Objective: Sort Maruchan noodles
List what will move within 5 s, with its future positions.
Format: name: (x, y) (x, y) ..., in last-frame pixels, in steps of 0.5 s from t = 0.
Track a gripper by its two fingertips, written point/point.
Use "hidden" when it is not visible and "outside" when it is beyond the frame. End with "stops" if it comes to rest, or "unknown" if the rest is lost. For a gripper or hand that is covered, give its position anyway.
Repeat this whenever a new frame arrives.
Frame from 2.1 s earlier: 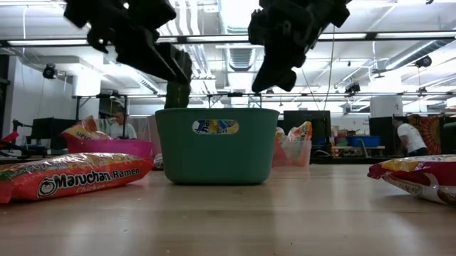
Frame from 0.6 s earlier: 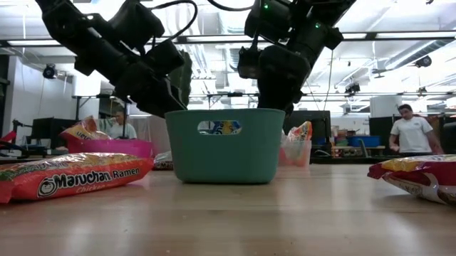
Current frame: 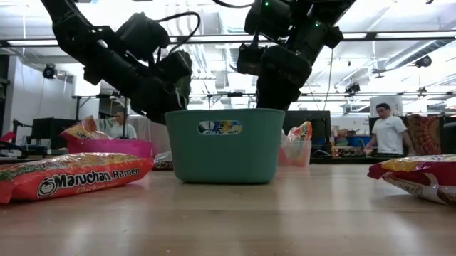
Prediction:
robot's left gripper: (204, 131)/(202, 131) (203, 77)/(202, 75) (202, 105)/(199, 101) (209, 132)/(205, 131) (207, 134)/(203, 134) (206, 135)/(203, 134) (209, 131)/(207, 130) (215, 122)/(210, 119) (219, 144)/(215, 142) (219, 137)/(218, 136) (229, 96)/(229, 96)
robot's right gripper: (252, 130)/(252, 130) (249, 107)/(249, 107) (252, 105)/(252, 106) (262, 114)/(264, 121) (261, 127)/(263, 132) (257, 133)/(259, 136) (253, 130)/(253, 130) (243, 113)/(243, 113) (243, 113)/(243, 113) (245, 104)/(245, 104) (247, 93)/(247, 93)

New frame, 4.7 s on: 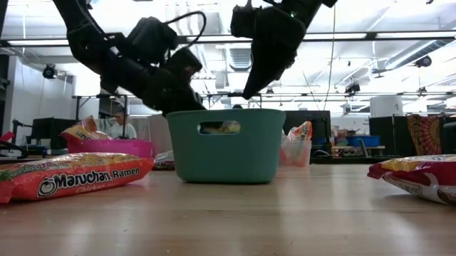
green plastic basket: (227, 145) (227, 145) (236, 146) (245, 146) (254, 146) stops
blue and yellow ramen packet: (225, 141) (225, 136) (230, 134) (243, 140) (256, 144) stops
dark red ramen packet: (425, 178) (425, 178) (425, 178) (425, 178) (425, 178) (425, 178) (425, 178) (424, 179) (422, 179) (412, 160) (345, 65)
robot's left gripper: (221, 123)/(221, 123) (230, 100)/(230, 100) (229, 95)/(229, 95) (224, 93)/(224, 93) (205, 78)/(205, 78) (183, 54)/(183, 54) (182, 52)/(182, 52) (187, 46)/(187, 46) (190, 40)/(190, 40) (193, 32)/(193, 32) (193, 31)/(193, 31)
robot's right gripper: (247, 96)/(247, 96) (237, 97)/(237, 97) (243, 139)/(243, 139) (248, 143)/(248, 143) (256, 71)/(256, 71) (363, 56)/(363, 56) (398, 99)/(396, 100) outside/(432, 149) (451, 187)/(420, 190) (411, 151)/(407, 152) (327, 9)/(325, 12)

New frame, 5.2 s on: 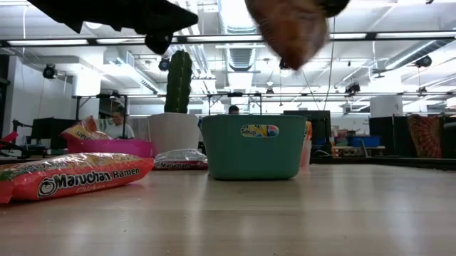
dark red ramen packet: (289, 24) (255, 34) (247, 35) (245, 34) (243, 32) (202, 36) (152, 41) (128, 71) (120, 116) (117, 131) (114, 138)
robot's left gripper: (196, 19)/(196, 19) (202, 29)/(198, 14) (217, 42)/(213, 19) (230, 26)/(231, 8) (230, 22)/(230, 20) (207, 25)/(207, 25) (139, 22)/(140, 22) (121, 67)/(123, 68) (118, 110)/(119, 110) (120, 121)/(122, 121) (111, 134)/(114, 134)
robot's right gripper: outside (253, 15)/(253, 16) (246, 13)/(247, 13) (245, 10)/(245, 11) (245, 9)/(246, 12) outside outside/(280, 0) (273, 7)/(279, 12) (273, 7)/(279, 12) (273, 9)/(280, 14) (274, 12)/(280, 17)

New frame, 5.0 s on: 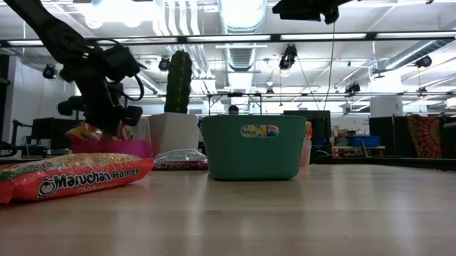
robot's left gripper: (111, 134)/(114, 134) (100, 133)/(103, 134) (96, 125)/(106, 128) (103, 121)/(113, 126) (103, 130)/(103, 131) (94, 128)/(95, 128) (132, 115)/(132, 115) (168, 121)/(170, 120) (180, 146)/(184, 150) (177, 163)/(182, 170) (174, 157)/(175, 158)

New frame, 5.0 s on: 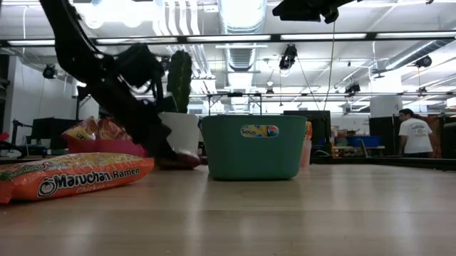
dark red ramen packet: (175, 160) (144, 104) (135, 90) (133, 93) (134, 106) (134, 120) (135, 130) (137, 133) (138, 134) (139, 138) (140, 142)
robot's left gripper: (174, 157)/(175, 158) (149, 92)/(149, 92) (117, 59)/(117, 59) (132, 88)/(132, 88) (136, 101)/(136, 101) (137, 111)/(138, 110) (129, 119)/(133, 116) (150, 91)/(153, 89) (138, 118)/(138, 118) (134, 132)/(134, 132) (134, 130)/(134, 130)

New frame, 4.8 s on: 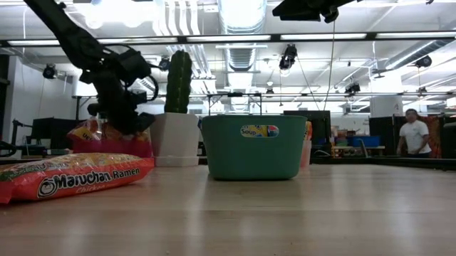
orange chicken ramen packet: (73, 176) (73, 176) (73, 176) (73, 176) (73, 174) (77, 173) (93, 177) (107, 180) (118, 183) (115, 177) (107, 171)
robot's left gripper: (133, 139)/(133, 139) (133, 116)/(133, 116) (143, 75)/(143, 75) (106, 59)/(106, 59) (48, 150)/(48, 150) (77, 180)/(77, 180) (12, 160)/(12, 160) (65, 195)/(65, 195) (73, 157)/(73, 157) (113, 175)/(113, 175) (122, 188)/(122, 188)
robot's right gripper: (274, 14)/(280, 18) (274, 14)/(280, 18) (273, 19)/(278, 26) outside (393, 9)/(397, 54) (367, 118)/(377, 148) (292, 115)/(307, 157) (216, 78)/(238, 120) (202, 135)/(233, 160) (187, 146)/(219, 169) (153, 138)/(186, 168)

